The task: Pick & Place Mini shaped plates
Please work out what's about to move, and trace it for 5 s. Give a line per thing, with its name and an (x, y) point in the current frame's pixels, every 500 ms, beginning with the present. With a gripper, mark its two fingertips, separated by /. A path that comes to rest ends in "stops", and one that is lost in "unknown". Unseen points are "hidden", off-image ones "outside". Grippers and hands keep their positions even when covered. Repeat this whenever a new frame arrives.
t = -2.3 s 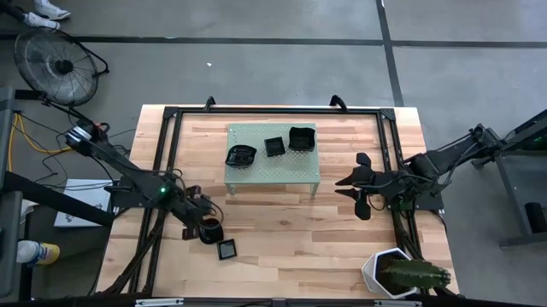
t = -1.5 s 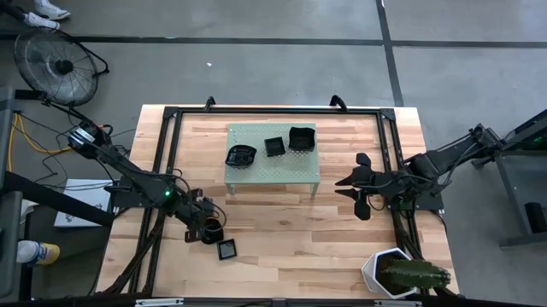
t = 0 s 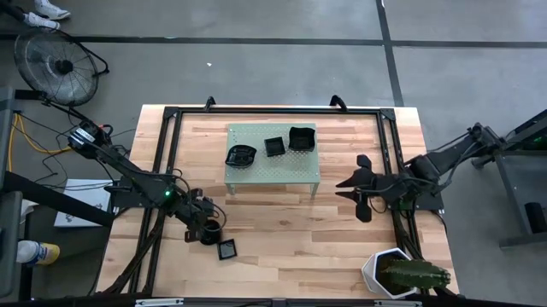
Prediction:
black mini bowl: (209, 232) (209, 231) (209, 230) (220, 212) (230, 193) (236, 179) (239, 169) (242, 158) stops
robot's left gripper: (208, 219)/(208, 221) (207, 219)/(207, 219) (209, 217)/(209, 217) (210, 209)/(210, 209) (222, 185)/(222, 185) (223, 155)/(223, 155) (229, 138)/(229, 138) (231, 144)/(231, 144) (230, 143)/(232, 145) (229, 144)/(230, 147) (223, 177)/(223, 180)

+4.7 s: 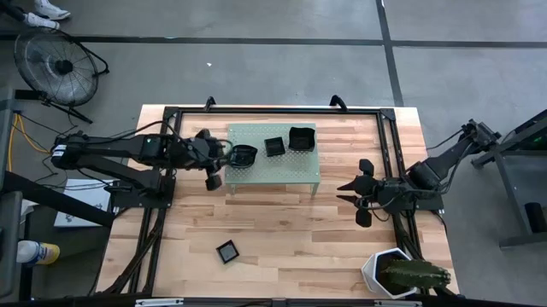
robot's left gripper: (230, 156)/(231, 160) (218, 194)/(218, 198) (212, 220)/(212, 223) (218, 239)/(216, 242) (217, 250)/(215, 252) (227, 248)/(225, 251) (224, 255)/(218, 260) (226, 252)/(219, 257) (226, 251)/(222, 254) stops

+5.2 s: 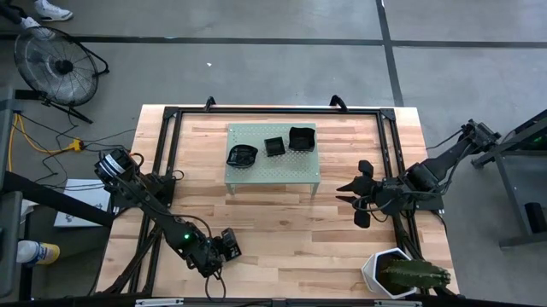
black square mini plate: (231, 251) (231, 251) (233, 251) (234, 252) (240, 248) (247, 242) (255, 230) (266, 208) (274, 182) (272, 157) (275, 144)
robot's left gripper: (225, 251)/(224, 251) (225, 251)/(225, 252) (226, 251)/(225, 251) (227, 252)/(227, 252) (230, 253)/(230, 253) (240, 247)/(240, 247) (247, 234)/(247, 234) (260, 210)/(260, 210) (267, 182)/(266, 182) (263, 157)/(263, 157) (263, 142)/(263, 142)

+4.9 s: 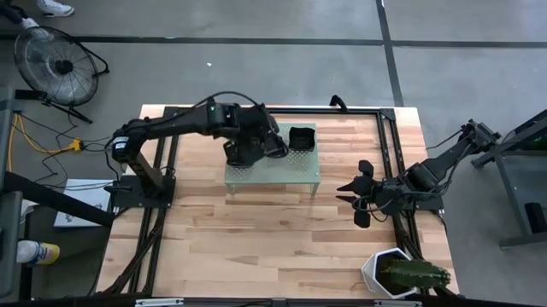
robot's left gripper: (262, 143)/(262, 143) (263, 139)/(263, 139) (264, 141)/(264, 141) (266, 142)/(266, 142) (267, 142)/(267, 142) (267, 143)/(267, 143) (267, 142)/(265, 143) (266, 136)/(261, 139) (263, 135)/(258, 138) (259, 136)/(255, 140) (248, 139)/(244, 145)
robot's right gripper: (336, 196)/(336, 190) (336, 196)/(336, 190) (336, 196)/(336, 190) (336, 196)/(336, 190) (336, 196)/(336, 190) (336, 196)/(336, 190) (336, 196)/(336, 191) (336, 196)/(336, 191) (336, 196)/(336, 191) (335, 194)/(336, 188) (348, 185)/(350, 179)

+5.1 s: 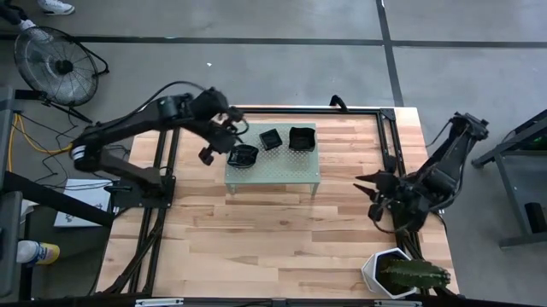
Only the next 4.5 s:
robot's left gripper: (244, 142)/(240, 147) (226, 164)/(224, 170) (225, 171)/(223, 176) (221, 173)/(219, 178) (213, 174)/(212, 180) (213, 175)/(213, 181) (218, 173)/(218, 179) stops
robot's right gripper: (352, 183)/(354, 177) (358, 174)/(360, 168) (367, 171)/(367, 165) (364, 170)/(364, 164) (355, 184)/(354, 178) (346, 183)/(345, 178) (342, 178)/(342, 173) stops

